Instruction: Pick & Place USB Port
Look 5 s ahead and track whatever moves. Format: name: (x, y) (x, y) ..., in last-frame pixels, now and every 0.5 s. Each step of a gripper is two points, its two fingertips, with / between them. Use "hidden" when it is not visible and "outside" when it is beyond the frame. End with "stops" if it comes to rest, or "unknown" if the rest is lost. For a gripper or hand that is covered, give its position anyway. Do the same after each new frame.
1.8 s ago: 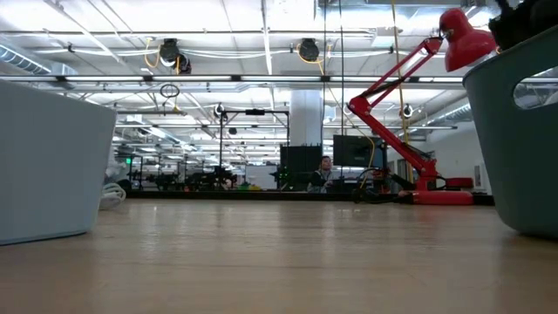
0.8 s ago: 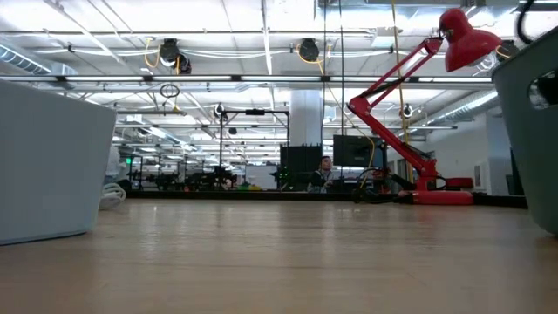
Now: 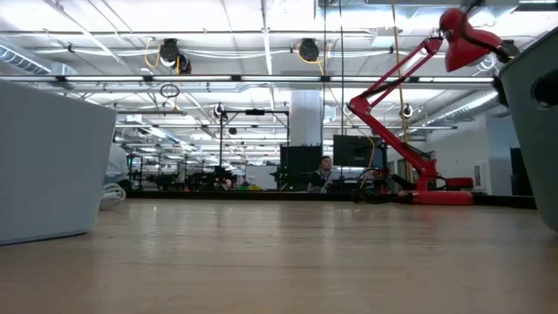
left gripper: outside outside outside outside (105, 73)/(108, 73) (70, 166)/(94, 162) (80, 194)/(106, 188) (149, 146)/(164, 138) (129, 132)/(140, 126) (87, 162)/(108, 157) (84, 193)/(98, 190)
right gripper: (556, 166)/(556, 166) (527, 199)/(537, 201) (556, 197)/(556, 199) outside outside outside outside outside outside outside outside

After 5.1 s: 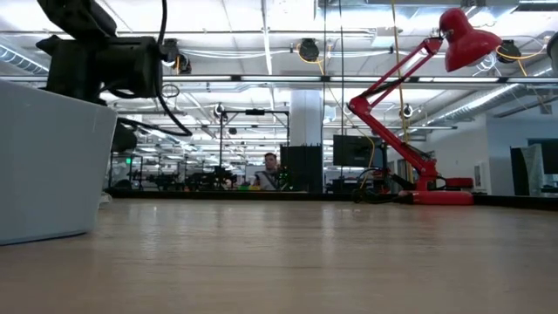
white basket: (51, 163) (51, 163) (51, 163) (51, 163) (55, 161) (81, 155) (114, 159) (97, 157) (90, 157) (82, 154) (62, 149)
left gripper: (85, 199)/(96, 197) outside outside (19, 166)/(31, 164) (57, 167)/(69, 164) (45, 150)/(57, 148) (33, 124)/(45, 122) (26, 133)/(35, 132) (99, 128)/(106, 127) (102, 158)/(111, 156) (21, 169)/(27, 167)

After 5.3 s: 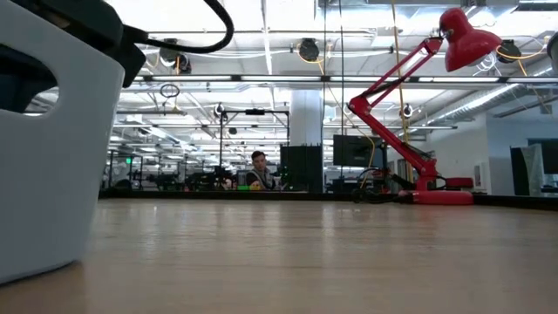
white basket: (50, 148) (47, 150) (45, 151) (46, 150) (46, 150) (45, 128) (42, 138) (40, 152) stops
left gripper: (0, 161)/(0, 160) (0, 156)/(0, 154) (0, 150)/(0, 149) (0, 148)/(0, 147) (0, 150)/(0, 148) (0, 128)/(0, 126) (0, 118)/(0, 117) (28, 124)/(30, 122) (87, 143)/(94, 140) (72, 141)/(79, 140) (65, 134)/(71, 133)

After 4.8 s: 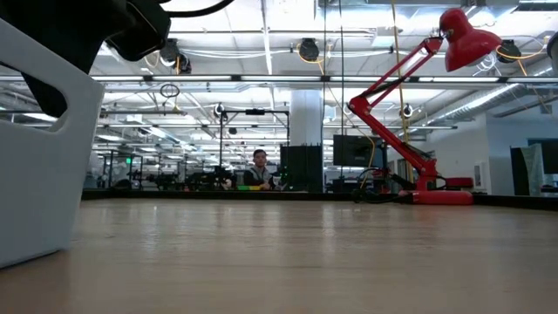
left gripper: (58, 131)/(65, 129) (75, 140)/(82, 138) (138, 136)/(144, 134) (134, 115)/(139, 113) (130, 93)/(134, 91) (126, 72)/(129, 69) (120, 91)/(124, 88) (121, 107)/(125, 104) (126, 111)/(129, 108) stops
right gripper: outside outside outside outside outside (461, 3)/(464, 6) (446, 36)/(448, 39) (439, 66)/(441, 70) (431, 74)/(433, 77) (427, 81)/(429, 85) (427, 81)/(429, 85)

